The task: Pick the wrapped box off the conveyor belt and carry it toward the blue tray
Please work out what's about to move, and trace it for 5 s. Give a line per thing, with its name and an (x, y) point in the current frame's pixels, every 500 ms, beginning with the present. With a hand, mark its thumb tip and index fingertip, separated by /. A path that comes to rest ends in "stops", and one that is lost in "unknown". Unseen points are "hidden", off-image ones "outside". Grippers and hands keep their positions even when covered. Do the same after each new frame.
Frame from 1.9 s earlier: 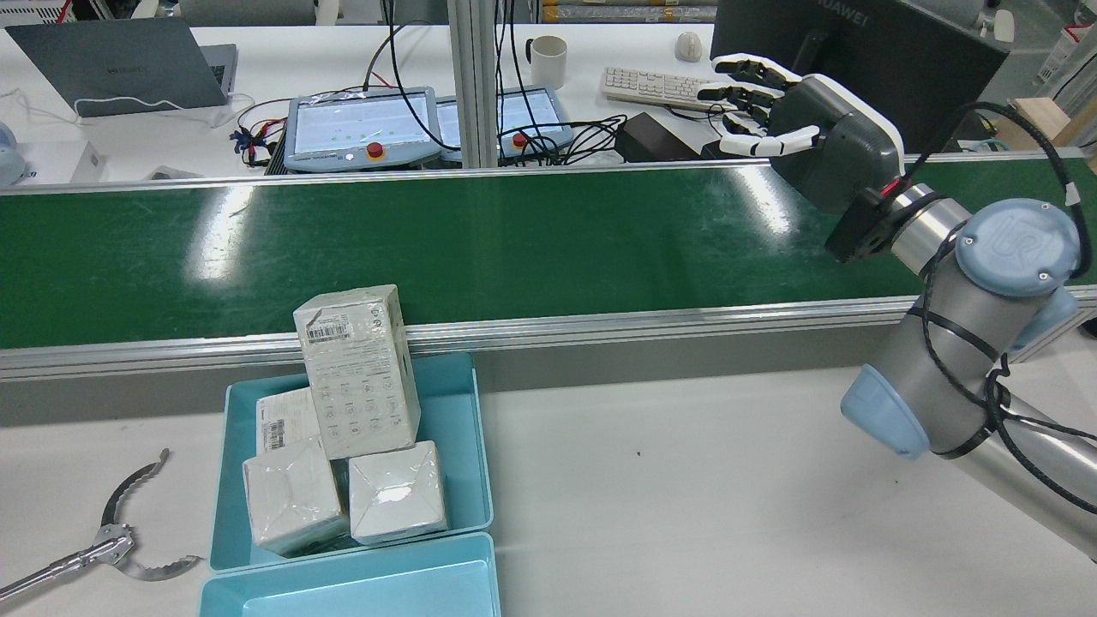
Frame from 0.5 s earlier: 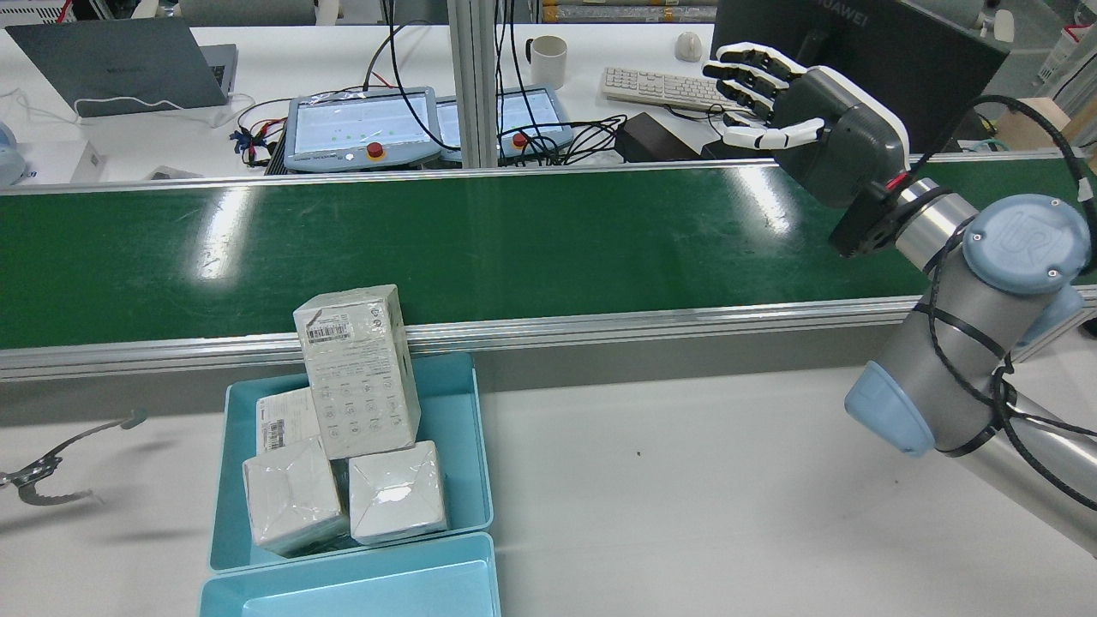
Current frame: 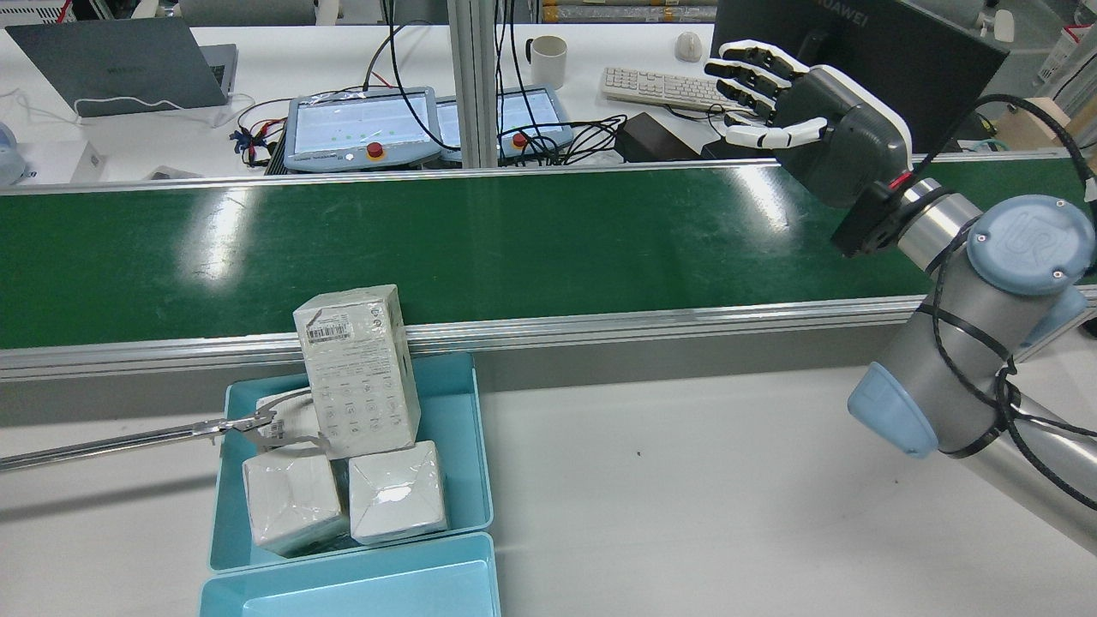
wrapped white box: hidden hidden hidden hidden hidden (12, 259) (22, 251) (33, 239) (47, 231) (65, 226) (86, 225)
blue plastic tray: (351, 463) (351, 463) (350, 461) (350, 462) (350, 463) (337, 465) (232, 485) (2, 535) hidden hidden hidden
blue plastic tray: (355, 586) (355, 586) (355, 586) (355, 586) (355, 586) (355, 586) (355, 586) (355, 586) (355, 586) (356, 582) (361, 555)
tall wrapped box with printed text: (358, 372) (336, 384) (366, 405) (388, 412) (401, 415) (390, 416) (334, 423) hidden hidden hidden hidden
small wrapped white box: (295, 497) (276, 504) (273, 502) (281, 499) (288, 497) (275, 499) (214, 509) hidden hidden hidden hidden
small wrapped white box: (396, 492) (401, 485) (403, 484) (402, 486) (401, 488) (392, 490) (346, 497) hidden hidden hidden hidden
white box with barcode: (317, 423) hidden (312, 420) (312, 420) (312, 420) (300, 422) (240, 430) hidden hidden hidden hidden
metal reacher tongs: (171, 435) (168, 418) (123, 380) hidden hidden (100, 496) (72, 499) hidden hidden hidden hidden
five-fingered robot hand: (727, 134)/(716, 53) (739, 146)/(720, 55) (746, 144)/(720, 55) (747, 144)/(722, 58) (746, 144)/(723, 61) (744, 144)/(723, 62) (744, 145)/(723, 62) (737, 148)/(718, 66) (707, 156)/(699, 81) (701, 176)/(684, 98) (689, 186)/(674, 115)

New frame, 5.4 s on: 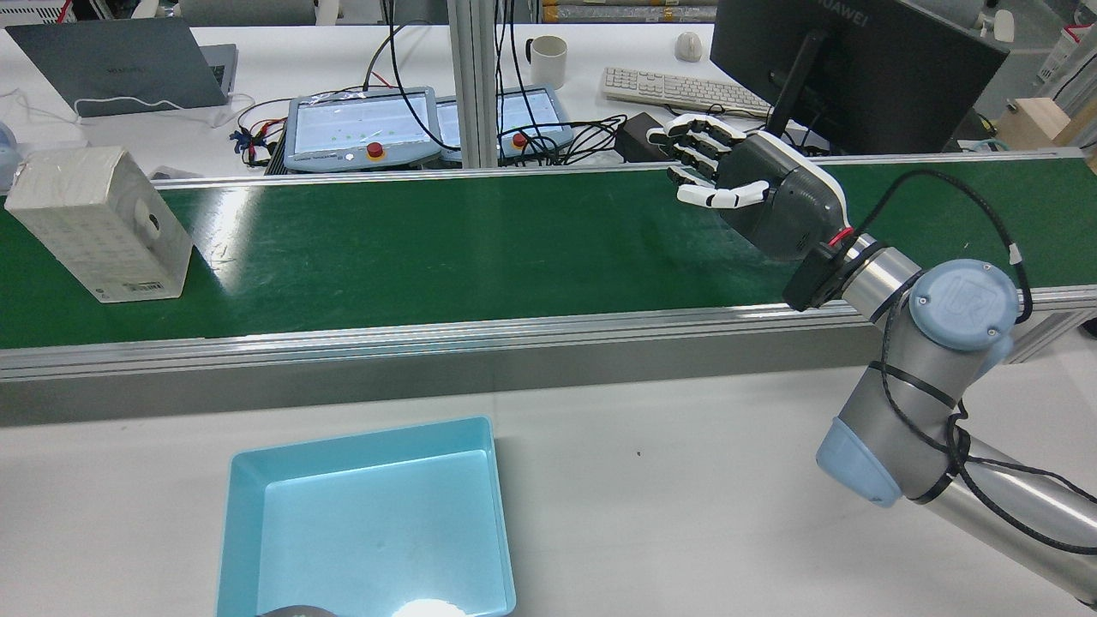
wrapped white box: (105, 225) (134, 223) (164, 221) (192, 219) (220, 218) (250, 217) (278, 216) (305, 215) (335, 213) (363, 212) (391, 211)
blue plastic tray: (365, 531) (362, 478) stops
metal reacher tongs: (297, 612) (206, 569) hidden hidden hidden hidden hidden hidden hidden hidden hidden
five-fingered robot hand: (679, 194)/(665, 129) (663, 187)/(655, 127) (655, 180)/(641, 106) (629, 180)/(617, 100) (602, 180)/(594, 94) (589, 182)/(575, 104) (569, 189)/(559, 113) (570, 199)/(557, 120) (575, 188)/(562, 115) (570, 189)/(560, 116) (562, 197)/(555, 121)

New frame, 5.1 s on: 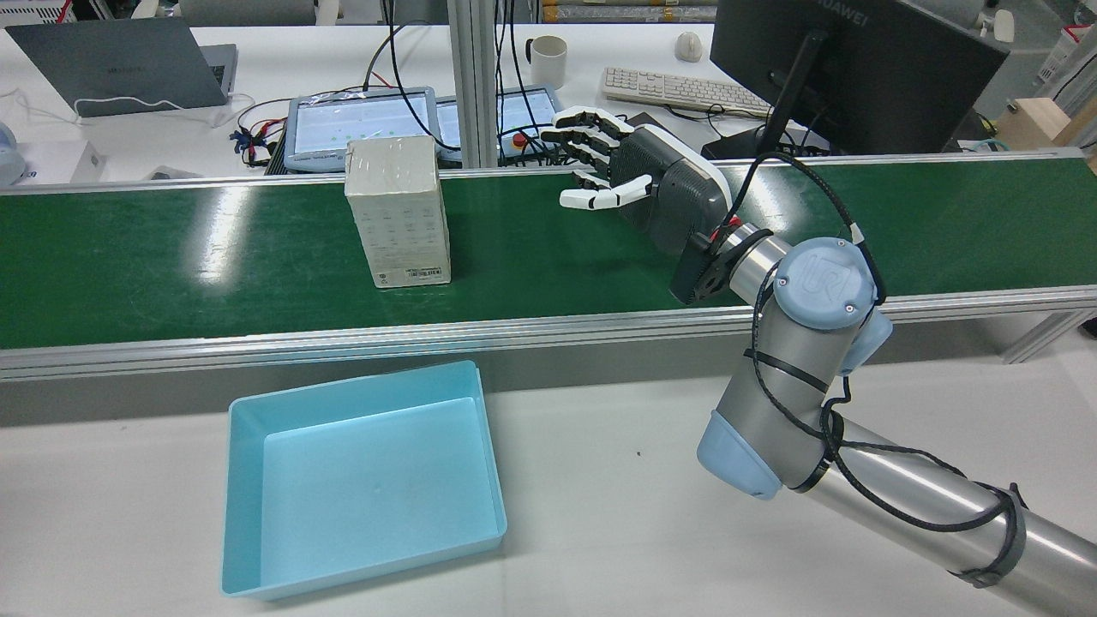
wrapped white box: (398, 211) (426, 210) (454, 209) (483, 208) (509, 207) (536, 205) (559, 205) (561, 212) (543, 218) (453, 273) (372, 351)
blue plastic tray: hidden hidden hidden hidden hidden hidden hidden hidden (251, 601) (273, 592) (319, 586)
metal reacher tongs: hidden hidden hidden hidden hidden hidden hidden hidden (353, 610) (352, 596) (408, 591)
five-fingered robot hand: (560, 199)/(554, 122) (558, 204)/(550, 128) (557, 207)/(548, 130) (555, 211)/(547, 134) (554, 214)/(545, 137) (554, 214)/(545, 137) (554, 216)/(546, 137) (559, 225)/(555, 138) (543, 223)/(542, 133) (438, 257)/(449, 168) (336, 327)/(365, 238)

